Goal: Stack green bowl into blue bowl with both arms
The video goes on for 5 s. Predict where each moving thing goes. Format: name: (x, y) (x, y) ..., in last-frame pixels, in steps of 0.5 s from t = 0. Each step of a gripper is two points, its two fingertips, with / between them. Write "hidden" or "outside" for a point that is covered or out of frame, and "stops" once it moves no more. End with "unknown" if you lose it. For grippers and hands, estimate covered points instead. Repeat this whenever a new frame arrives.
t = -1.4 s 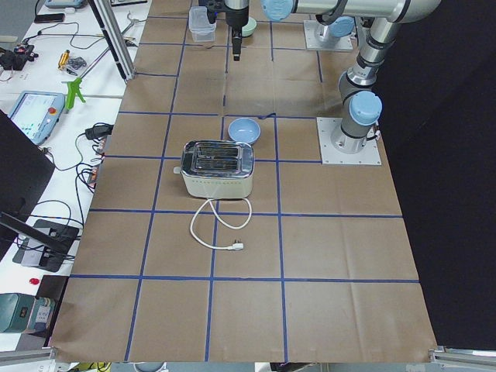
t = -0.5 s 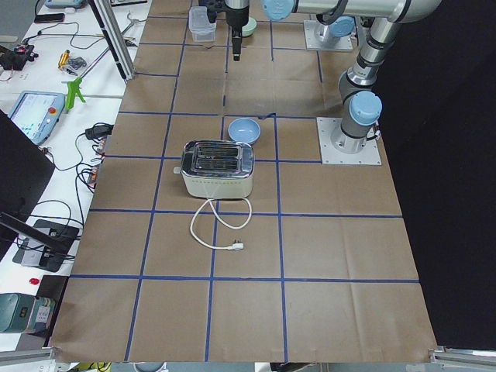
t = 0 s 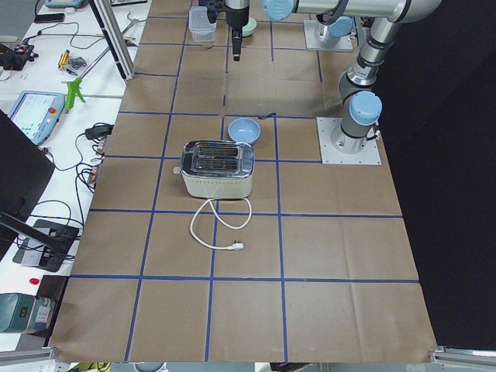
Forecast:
blue bowl: (244, 132) (244, 132) (244, 132) (244, 132) (244, 132) (243, 130) (236, 116) (229, 102) (222, 88) (223, 78) (224, 72)
left gripper: (235, 29)/(235, 25) outside outside outside outside (246, 22)/(247, 16) outside outside outside outside outside
right gripper: (236, 61)/(236, 57) (239, 80)/(238, 75) (241, 99)/(239, 94) (243, 118)/(241, 112) (242, 125)/(240, 119) (240, 127)/(238, 121) (235, 111)/(233, 106) (229, 95)/(228, 92) (223, 79)/(222, 77) (224, 70)/(223, 68) (225, 64)/(224, 61)

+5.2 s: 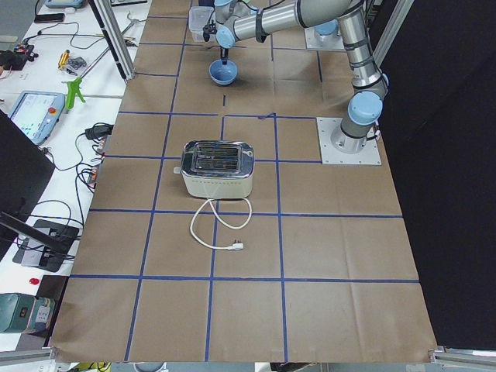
green bowl: hidden hidden hidden hidden (226, 18) (225, 38) (224, 56) (224, 64) stops
left gripper: outside outside outside outside (231, 10)/(232, 9) (230, 30)/(231, 28) (229, 47)/(230, 45) (227, 55)/(228, 53) (223, 52)/(224, 48) (225, 43)/(226, 39) (233, 34)/(233, 30)
right gripper: (225, 65)/(224, 60) (228, 56)/(227, 52) (231, 47)/(230, 43) (235, 48)/(234, 44) (239, 57)/(238, 52) stops

